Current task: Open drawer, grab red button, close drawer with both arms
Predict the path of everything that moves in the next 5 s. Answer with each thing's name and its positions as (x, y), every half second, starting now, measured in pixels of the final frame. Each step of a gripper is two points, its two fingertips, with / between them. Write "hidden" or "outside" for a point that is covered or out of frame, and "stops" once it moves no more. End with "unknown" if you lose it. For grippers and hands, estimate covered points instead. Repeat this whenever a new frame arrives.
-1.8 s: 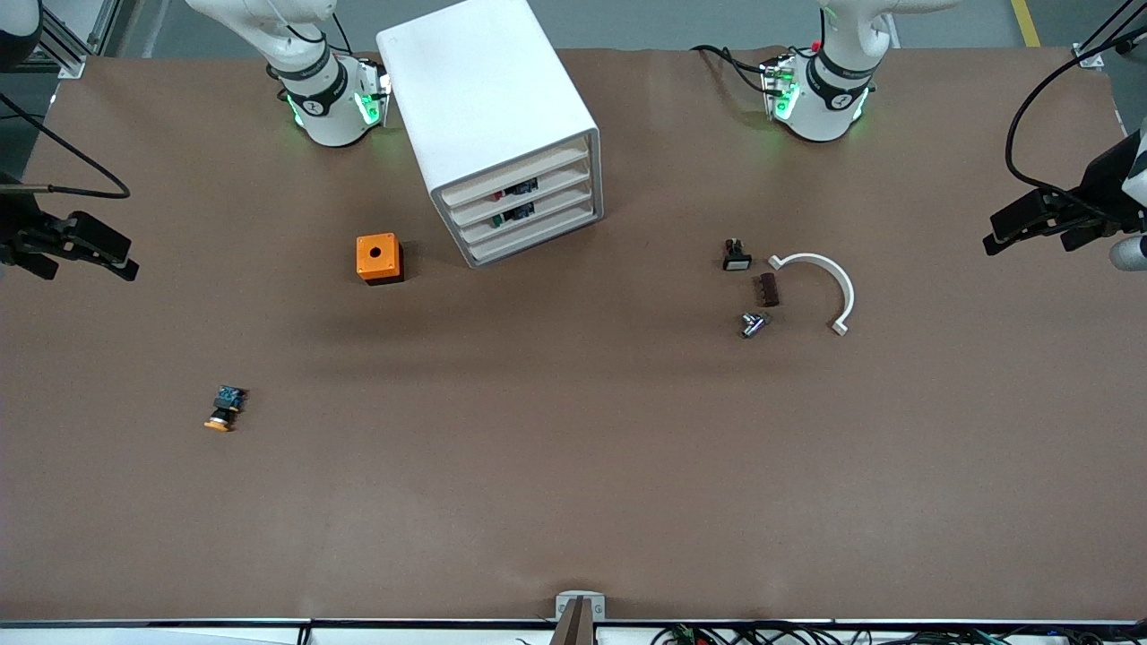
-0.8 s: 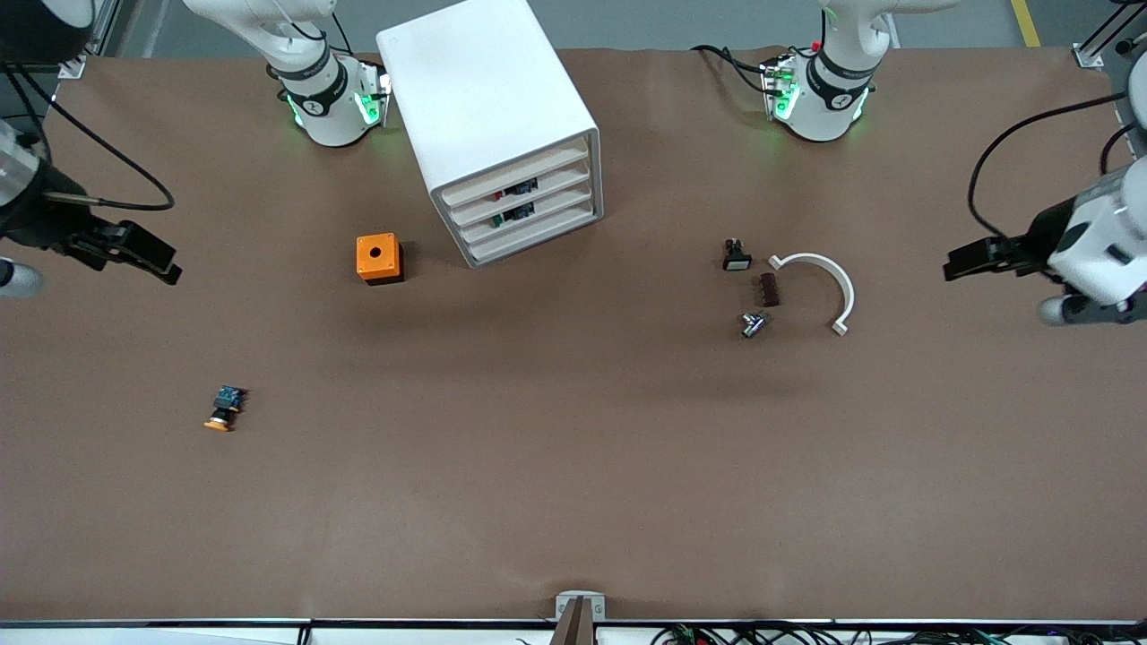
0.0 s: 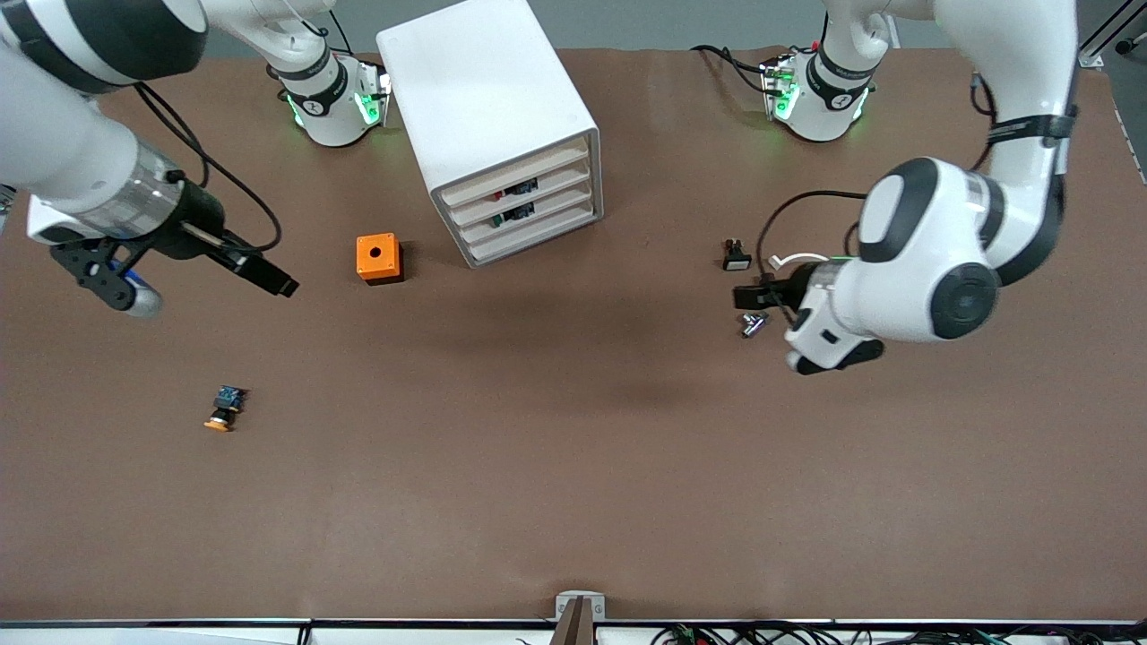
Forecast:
white top drawer: (498, 154) (498, 154) (498, 154) (498, 154) (498, 154) (498, 154) (498, 154) (498, 154) (506, 169) (525, 204) (530, 215)
red push button: (518, 188) (518, 188) (518, 188) (518, 188) (518, 188) (518, 188) (518, 188) (518, 188) (527, 205) (546, 239) (552, 251)
robot's left gripper: (735, 292)/(787, 281) (620, 287)/(660, 249) (586, 292)/(603, 243) (571, 263)/(577, 222) (562, 223)/(564, 194) (563, 195)/(565, 173) (559, 179)/(560, 165) (559, 174)/(559, 170) (568, 189)/(568, 185) (593, 235)/(594, 230) (595, 243)/(595, 233)
robot's right gripper: (249, 256)/(295, 290) (307, 257)/(352, 293) (338, 241)/(384, 277) (356, 227)/(402, 265) (397, 205)/(441, 245) (412, 195)/(455, 236) (421, 188)/(460, 232) (435, 197)/(469, 243) (457, 196)/(490, 243) (496, 206)/(526, 254) (529, 222)/(558, 268)

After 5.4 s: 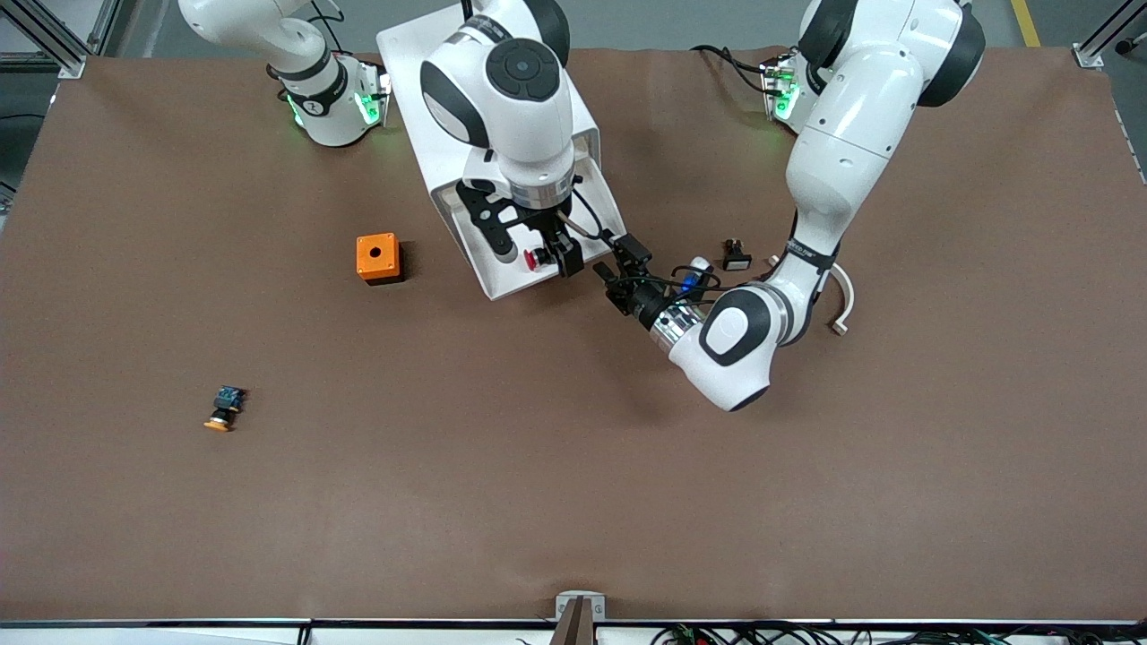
white top drawer: (530, 215) (530, 215) (530, 215) (530, 215) (530, 215) (530, 215) (530, 215) (530, 215) (527, 208) (513, 181) (500, 158)
red push button: (552, 251) (552, 251) (552, 251) (552, 251) (539, 256) (482, 279) (383, 341) (298, 391) (258, 411) (258, 414) (271, 421)
robot's left gripper: (595, 263)/(600, 233) (621, 310)/(635, 267) (645, 341)/(673, 295) (643, 377)/(679, 339) (642, 388)/(683, 354) (634, 389)/(676, 357) (594, 356)/(639, 330) (555, 317)/(602, 298) (527, 284)/(574, 268) (508, 255)/(553, 238) (499, 239)/(541, 218)
robot's right gripper: (536, 229)/(565, 271) (533, 227)/(564, 266) (543, 229)/(573, 266) (546, 242)/(564, 262) (540, 244)/(554, 260) (480, 265)/(499, 279) (376, 323)/(400, 332) (293, 372)/(318, 377) (248, 401)/(270, 405) (252, 403)/(272, 406) (263, 410)/(282, 414)

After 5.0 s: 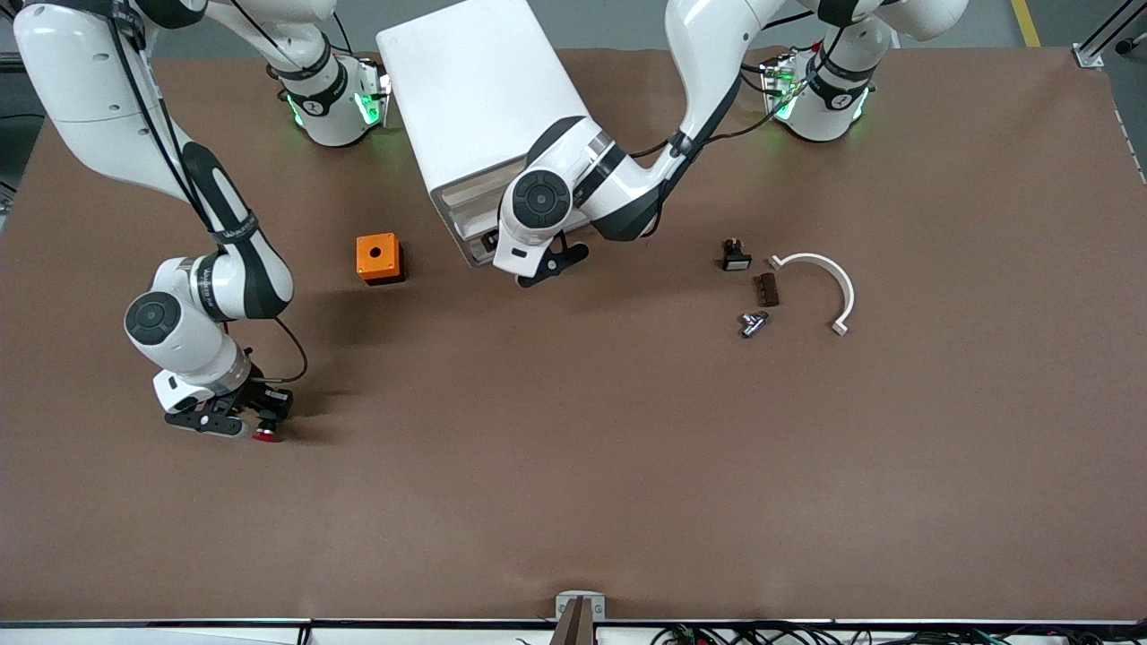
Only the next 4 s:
robot's left gripper: (499, 239)/(541, 218) (493, 230)/(534, 207) (497, 251)/(538, 225) (584, 322)/(629, 290) (765, 306)/(819, 278) (898, 288)/(956, 274) (965, 280)/(1031, 273) (962, 307)/(1031, 302) (980, 273)/(1052, 269)
robot's right gripper: (263, 410)/(282, 414) (247, 410)/(289, 417) (241, 402)/(287, 411) (201, 392)/(254, 399) (143, 350)/(206, 356) (90, 297)/(163, 304) (62, 254)/(139, 261) (75, 269)/(145, 276) (62, 248)/(133, 255)

